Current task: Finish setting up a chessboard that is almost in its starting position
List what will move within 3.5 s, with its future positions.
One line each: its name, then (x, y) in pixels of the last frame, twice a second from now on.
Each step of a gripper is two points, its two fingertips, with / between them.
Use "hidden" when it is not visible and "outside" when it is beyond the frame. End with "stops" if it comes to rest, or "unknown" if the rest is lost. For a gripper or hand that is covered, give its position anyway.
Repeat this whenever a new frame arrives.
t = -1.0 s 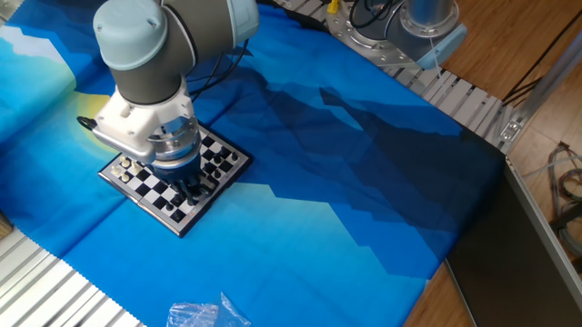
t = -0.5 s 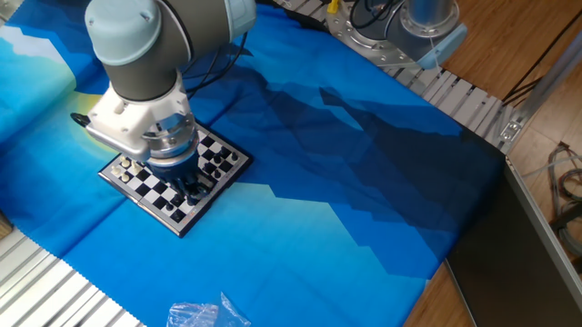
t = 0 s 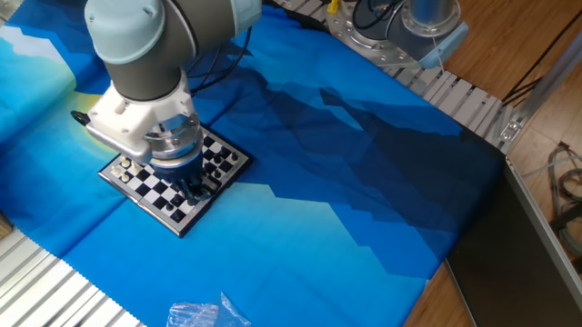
gripper: (199, 200)/(191, 196) (208, 206)/(207, 205) (212, 214)/(211, 214) (208, 221)/(208, 221) (215, 210)/(215, 210) (215, 198)/(214, 198) (224, 197)/(224, 197) (228, 202)/(227, 202)

